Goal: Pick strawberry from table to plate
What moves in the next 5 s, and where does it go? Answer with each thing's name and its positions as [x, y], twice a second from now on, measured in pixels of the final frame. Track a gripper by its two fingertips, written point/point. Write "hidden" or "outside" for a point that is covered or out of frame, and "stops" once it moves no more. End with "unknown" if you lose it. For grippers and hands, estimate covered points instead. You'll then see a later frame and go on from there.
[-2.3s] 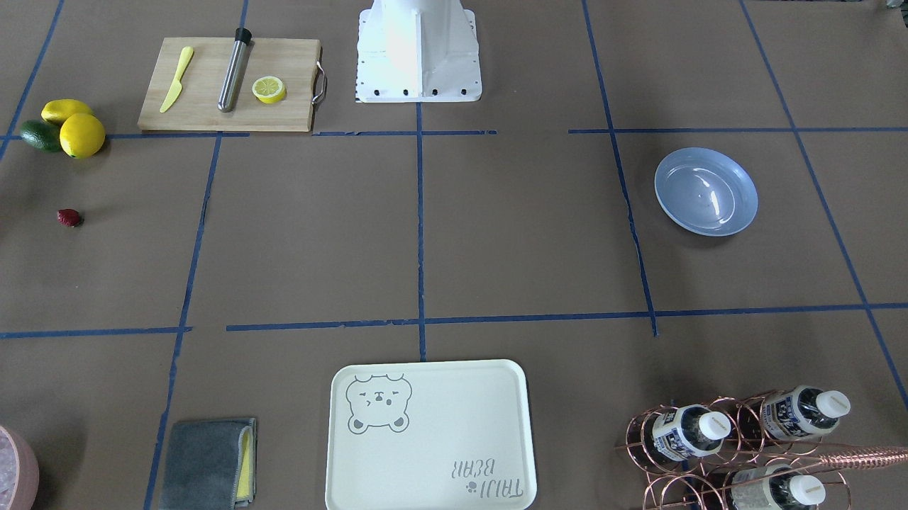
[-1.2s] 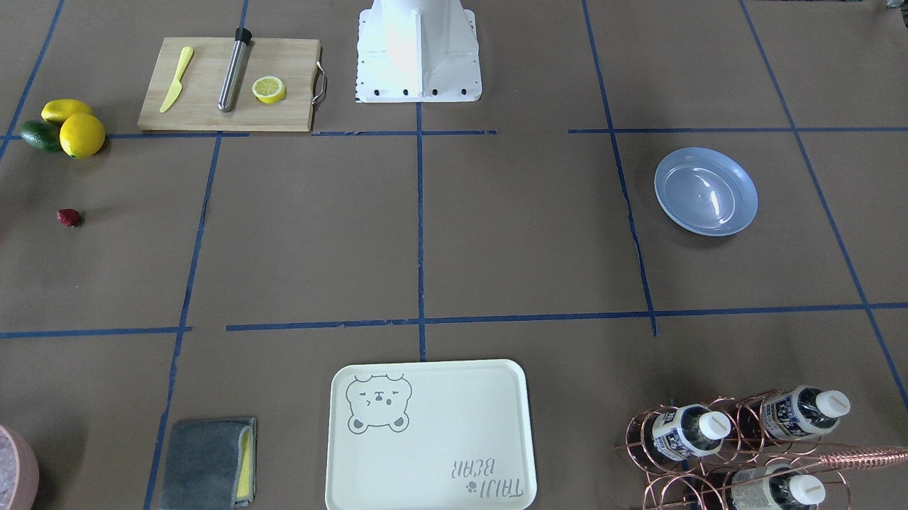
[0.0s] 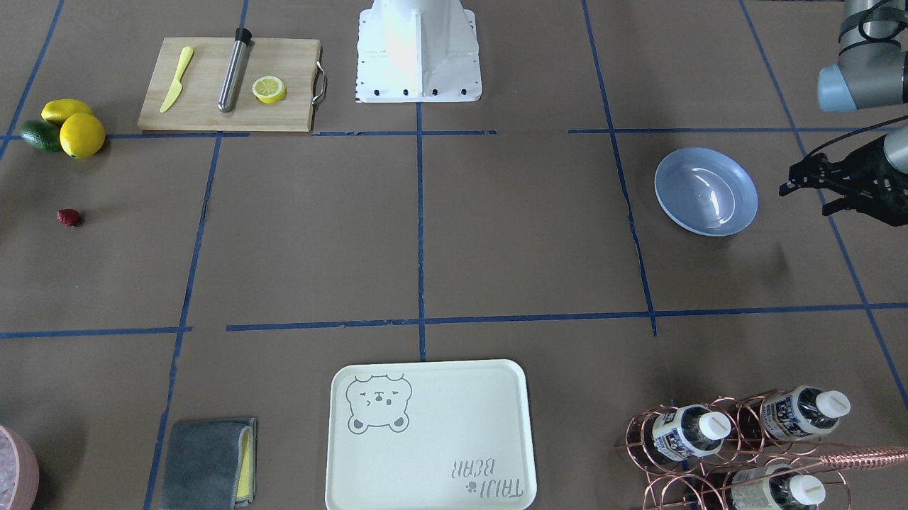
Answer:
light blue plate: [705, 191] [705, 191] [705, 191] [705, 191] [697, 194] [654, 196] [549, 197] [443, 198] [426, 212] [418, 219] [418, 221]
robot's left gripper: [819, 211]/[779, 193] [787, 214]/[749, 194] [768, 215]/[733, 196] [759, 215]/[732, 201] [747, 211]/[741, 208] [724, 208]/[721, 207] [625, 212]/[623, 212] [494, 202]/[492, 202] [467, 219]/[465, 219] stops

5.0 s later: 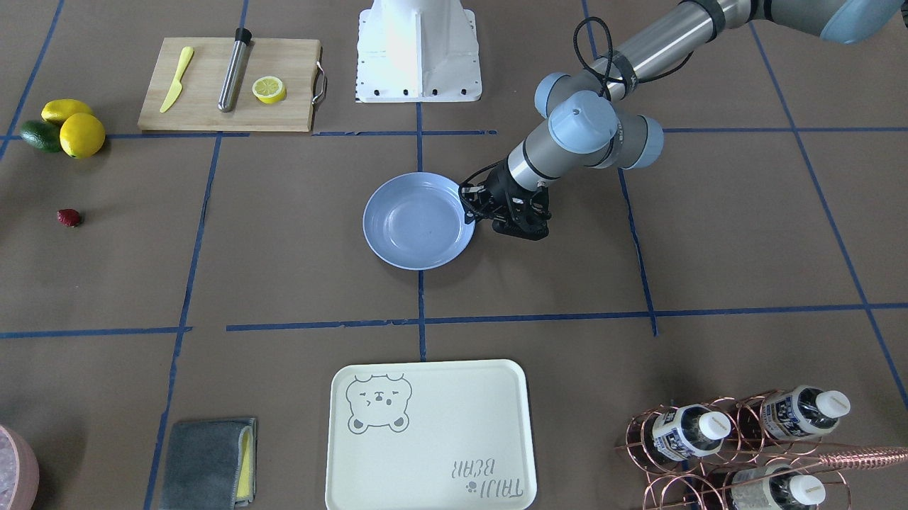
red strawberry: [68, 217] [68, 217] [68, 217] [68, 217] [68, 217] [68, 217] [68, 217] [70, 216] [75, 213] [105, 209] [208, 199]
robot's left gripper: [467, 223]/[465, 222] [478, 226]/[451, 219] [488, 218]/[456, 208] [493, 216]/[459, 205] [493, 215]/[459, 205] [493, 214]/[458, 204] [493, 214]/[458, 204] [494, 214]/[458, 204] [494, 214]/[458, 204] [494, 211]/[458, 200] [501, 209]/[465, 198]
robot's right gripper: outside outside [22, 184]/outside [97, 199]/[47, 208] [109, 208]/[59, 213] [94, 213]/[46, 214] [88, 216]/[45, 216] [85, 218]/[50, 218] [81, 219]/[60, 219] [105, 210]/[89, 211] [217, 202]/[202, 203]

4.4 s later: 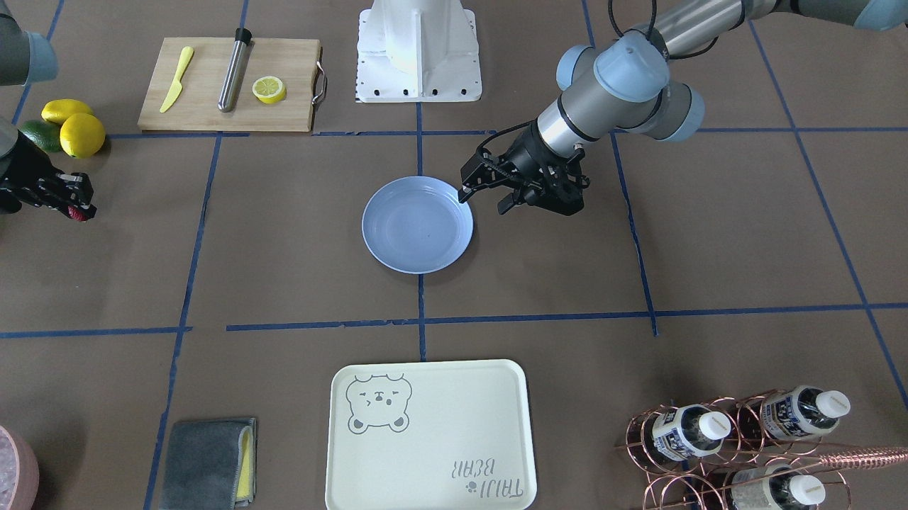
red strawberry: [79, 211] [183, 201] [266, 201] [333, 207] [399, 214] [422, 219] [419, 221] stops
robot's left gripper: [494, 212]/[457, 202] [499, 209]/[463, 198] [510, 205]/[474, 194] [552, 193]/[517, 182] [575, 189]/[541, 180] [576, 190]/[541, 180] [576, 190]/[541, 180] [576, 190]/[541, 180] [577, 190]/[542, 181] [608, 198]/[572, 188] [730, 214]/[689, 197]
robot's right gripper: [93, 214]/[76, 215] [185, 204]/[171, 205] [317, 195]/[303, 195] [402, 192]/[387, 189] [435, 215]/[420, 211] [430, 229]/[415, 225] [425, 231]/[410, 226] [424, 230]/[408, 225] [435, 228]/[395, 216] [382, 195]/[337, 184] [220, 190]/[168, 183]

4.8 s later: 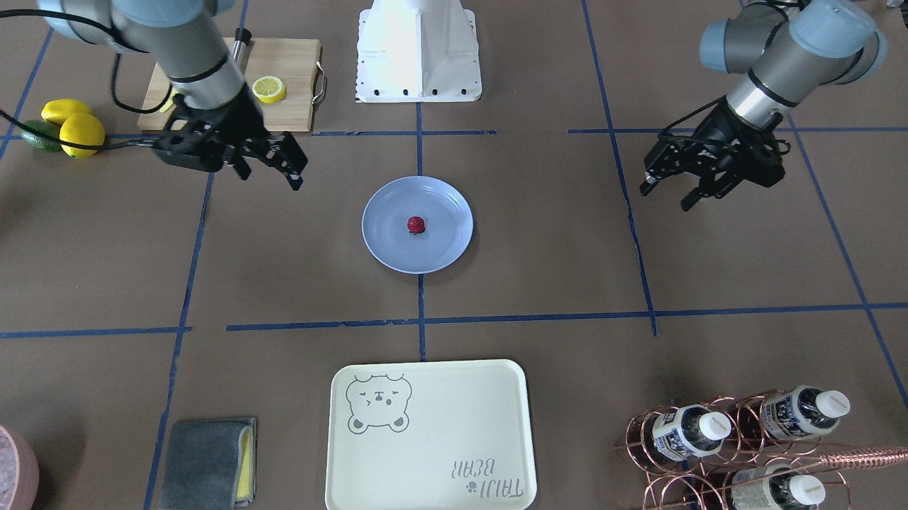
robot's left gripper: [679, 209]/[641, 195] [812, 212]/[768, 194] [900, 197]/[851, 182] outside/[890, 164] outside/[893, 155] outside/[896, 150] outside/[897, 150] outside/[897, 156] outside/[893, 156] outside outside
robot's right gripper: [294, 188]/[247, 178] [79, 190]/[19, 189] outside outside outside outside outside outside outside outside outside

